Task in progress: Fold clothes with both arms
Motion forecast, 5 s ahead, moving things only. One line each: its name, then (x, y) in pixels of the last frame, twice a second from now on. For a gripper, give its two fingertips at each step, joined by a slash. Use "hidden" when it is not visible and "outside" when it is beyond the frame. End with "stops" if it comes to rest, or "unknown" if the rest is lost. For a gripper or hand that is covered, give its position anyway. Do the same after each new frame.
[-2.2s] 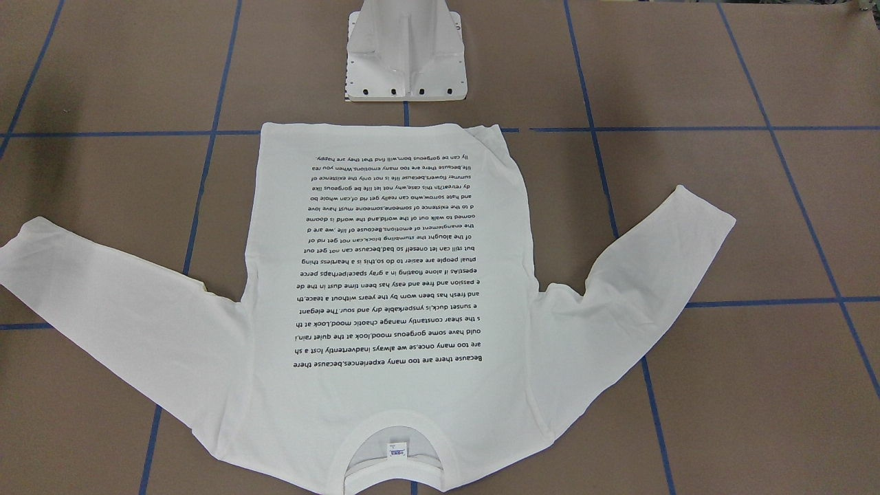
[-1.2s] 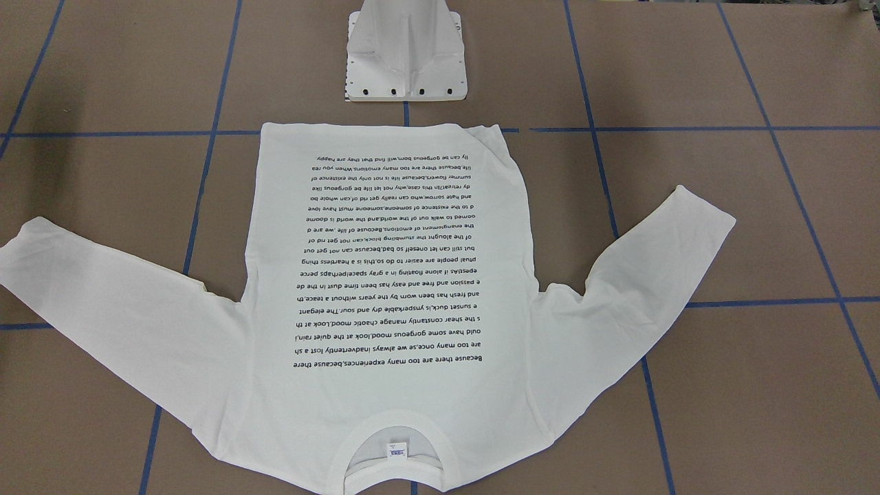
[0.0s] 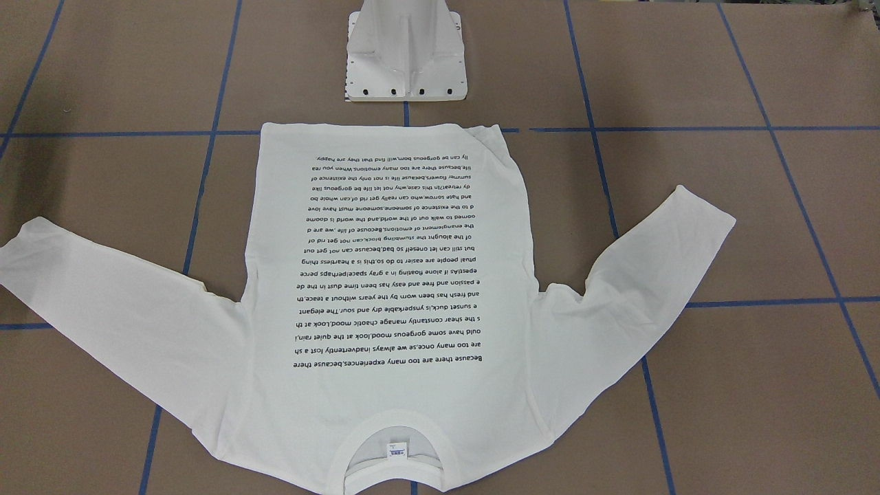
white long-sleeved shirt with black text: (384, 313) (384, 313) (384, 313) (384, 313) (384, 313) (384, 314) (392, 316) (400, 318) (410, 317) (418, 316) (419, 316)
robot's right gripper: outside outside (5, 267)/outside (11, 266)/outside (3, 267)/outside (6, 264)/(5, 264) (46, 253)/(45, 253) (193, 259)/(192, 259) (366, 232)/(364, 232) (443, 228)/(442, 228) (477, 240)/(476, 240)

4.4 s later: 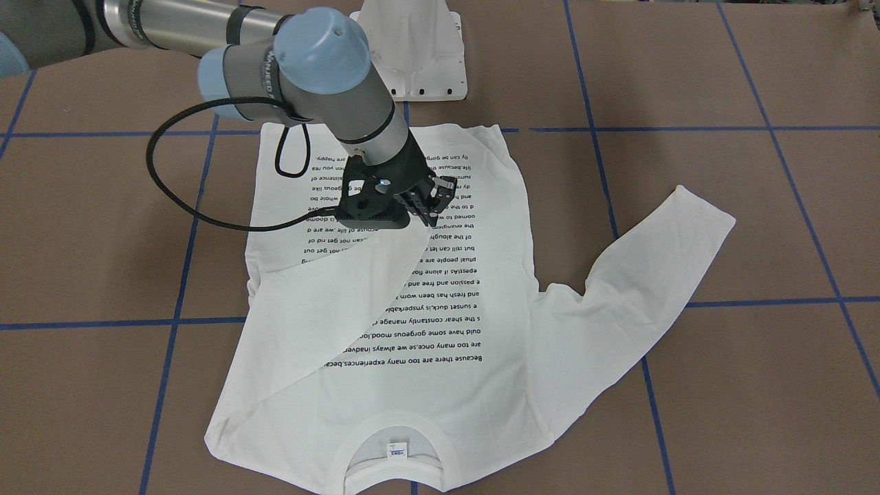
robot's left gripper: outside outside outside outside/(866, 144) (852, 174)/(807, 158) (796, 209)/(755, 199) (753, 235)/(718, 234) (747, 234)/(715, 235) (748, 228)/(717, 229) (739, 225)/(709, 225) (731, 222)/(715, 222)
robot's right gripper: (434, 223)/(433, 223) (470, 240)/(468, 240) (499, 245)/(498, 245) (529, 250)/(502, 251) (503, 250)/(453, 250) (343, 241)/(295, 232) (215, 242)/(163, 235) (168, 242)/(113, 237) (164, 240)/(108, 235) stops

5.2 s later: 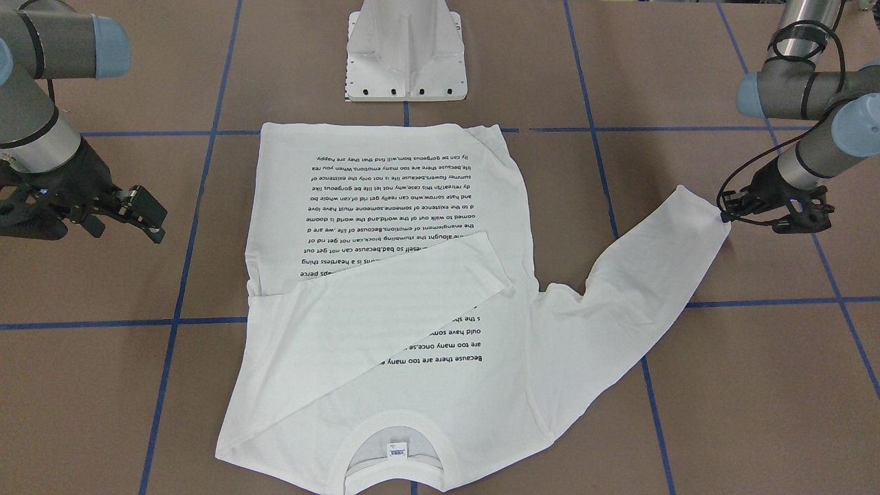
white long-sleeved shirt with black text: (419, 316) (412, 316) (405, 315) (399, 314) (394, 313) (389, 313) stops
robot's left gripper: (726, 219)/(720, 219) (690, 196)/(689, 196) (587, 193)/(587, 193) (445, 208)/(444, 207) (325, 236)/(324, 236) (283, 234)/(281, 234) (268, 229)/(264, 229) (282, 198)/(240, 192) (372, 137)/(330, 122) (417, 120)/(375, 102) (424, 121)/(382, 103)
robot's right gripper: (160, 238)/(104, 233) (150, 240)/(95, 234) (102, 239)/(43, 235) (65, 231)/(5, 227) (54, 225)/outside (51, 222)/outside (51, 223)/outside (85, 212)/(32, 207) (198, 176)/(158, 165) (274, 150)/(246, 133) (285, 139)/(260, 122)

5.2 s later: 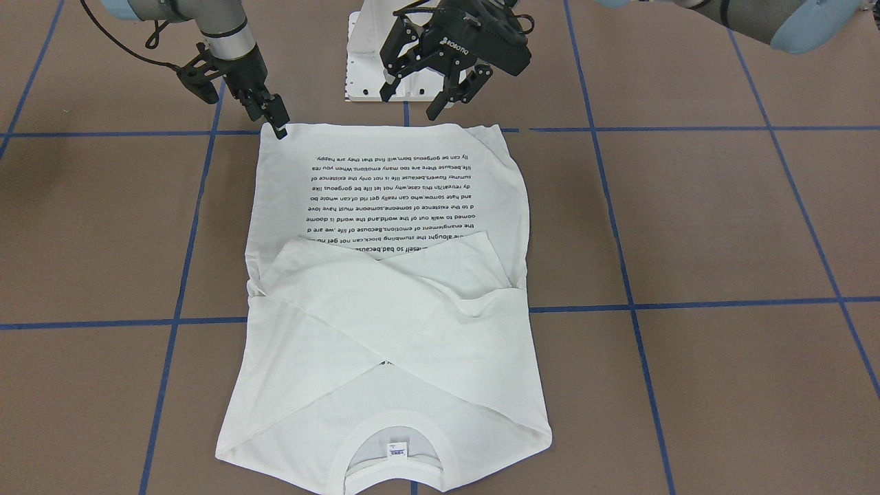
robot's left gripper: (427, 118)/(384, 100) (434, 117)/(391, 100) (444, 116)/(403, 100) (447, 116)/(405, 99) (450, 117)/(409, 101) (481, 118)/(445, 112) (503, 112)/(474, 115) (501, 116)/(476, 120) (500, 121)/(477, 125) stops
robot's right gripper: (282, 137)/(258, 120) (277, 139)/(254, 123) (278, 138)/(257, 123) (276, 135)/(263, 126) (271, 129)/(270, 129) (267, 118)/(267, 118) (258, 113)/(258, 113) stops

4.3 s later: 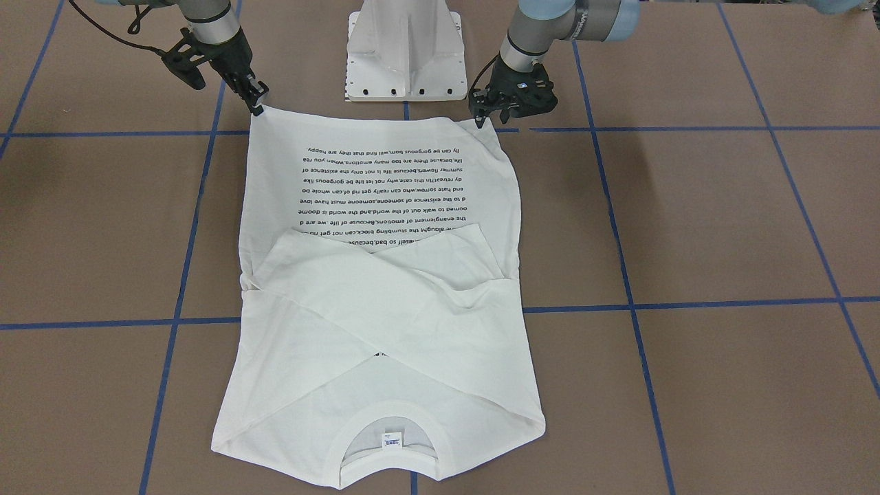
white long-sleeved shirt with black text: (380, 304) (380, 304) (380, 304) (379, 303) (377, 298) (376, 294) (372, 279) (370, 275) (369, 277) (369, 278) (369, 302)
robot's left gripper: (500, 122)/(478, 126) (495, 122)/(475, 125) (493, 123)/(476, 126) (493, 125)/(477, 128) (489, 128)/(485, 128) (491, 121)/(491, 121) (492, 95)/(491, 95) (476, 52)/(476, 52) (469, 38)/(469, 38) (455, 79)/(455, 79) (467, 169)/(467, 169)
robot's right gripper: (258, 114)/(258, 113) (258, 114)/(258, 113) (258, 114)/(258, 113) (258, 113)/(258, 113) (258, 113)/(257, 113) (251, 111)/(250, 111) (245, 97)/(244, 97) (232, 73)/(231, 73) (221, 62)/(220, 62) (212, 125)/(211, 124) (209, 206)/(208, 205)

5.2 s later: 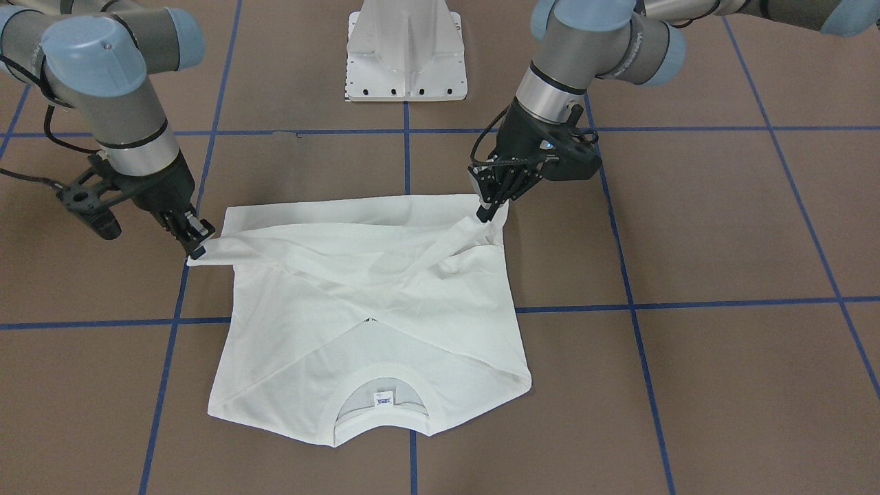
white long-sleeved shirt with black text: (370, 318) (369, 325) (367, 333) (370, 341) stops
robot's left gripper: (481, 217)/(481, 217) (496, 287)/(496, 287) (501, 324)/(501, 324) (524, 340)/(524, 340) (544, 345)/(544, 345) (549, 345)/(546, 346) (553, 342)/(541, 347) (549, 328)/(535, 332) (558, 320)/(544, 325) (562, 318)/(548, 323) (563, 315)/(549, 320)
robot's right gripper: (199, 253)/(198, 252) (191, 336)/(190, 335) (198, 380)/(197, 379) (201, 389)/(200, 388) (203, 392)/(202, 391) (213, 400)/(207, 395) (220, 400)/(198, 382) (221, 319)/(200, 300) (226, 277)/(206, 256) (240, 273)/(219, 252) (238, 269)/(225, 256)

